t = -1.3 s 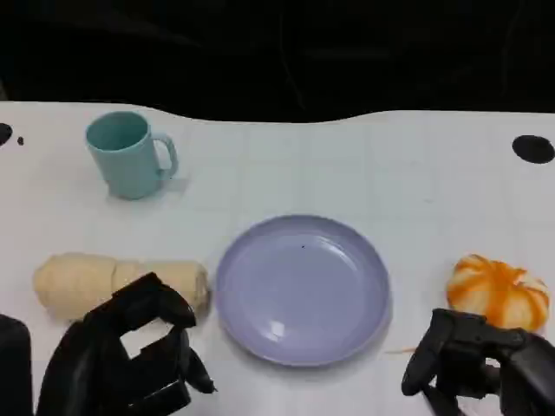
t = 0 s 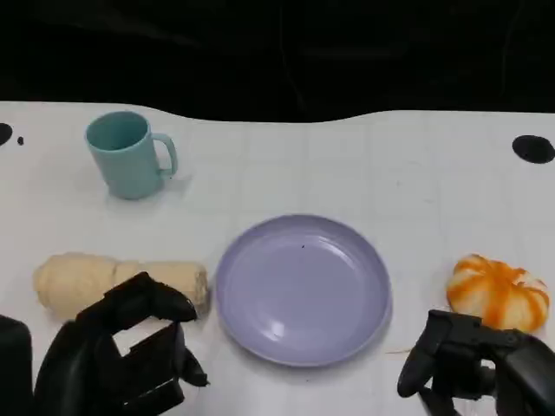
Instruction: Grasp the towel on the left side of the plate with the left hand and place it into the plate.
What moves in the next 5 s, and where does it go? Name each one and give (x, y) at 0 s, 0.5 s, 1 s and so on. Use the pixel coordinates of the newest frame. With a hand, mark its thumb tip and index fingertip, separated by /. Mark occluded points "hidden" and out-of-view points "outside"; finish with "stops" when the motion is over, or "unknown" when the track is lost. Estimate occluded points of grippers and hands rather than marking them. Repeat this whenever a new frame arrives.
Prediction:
rolled beige towel: (121, 288) (121, 288) (121, 288) (121, 288) (115, 288) (109, 275) (169, 242) (261, 241) (294, 268) (293, 280) (292, 282)
left black robot hand: (206, 383)/(194, 316) (177, 352)/(179, 259) (149, 326)/(165, 216) (129, 315)/(153, 233) (122, 307)/(138, 262) (121, 300)/(139, 245) (186, 269)/(199, 208) (272, 272)/(292, 211) (292, 296)/(328, 239) (303, 297)/(334, 197) (275, 291)/(296, 170)

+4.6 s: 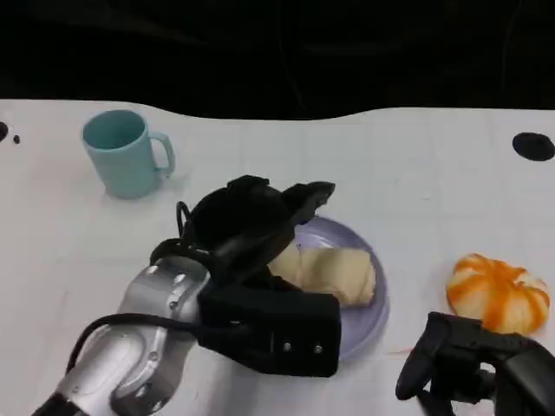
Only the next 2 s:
left black robot hand: (305, 296)/(334, 185) (268, 289)/(286, 166) (226, 307)/(243, 229) (198, 358)/(197, 296) (212, 390)/(193, 321)

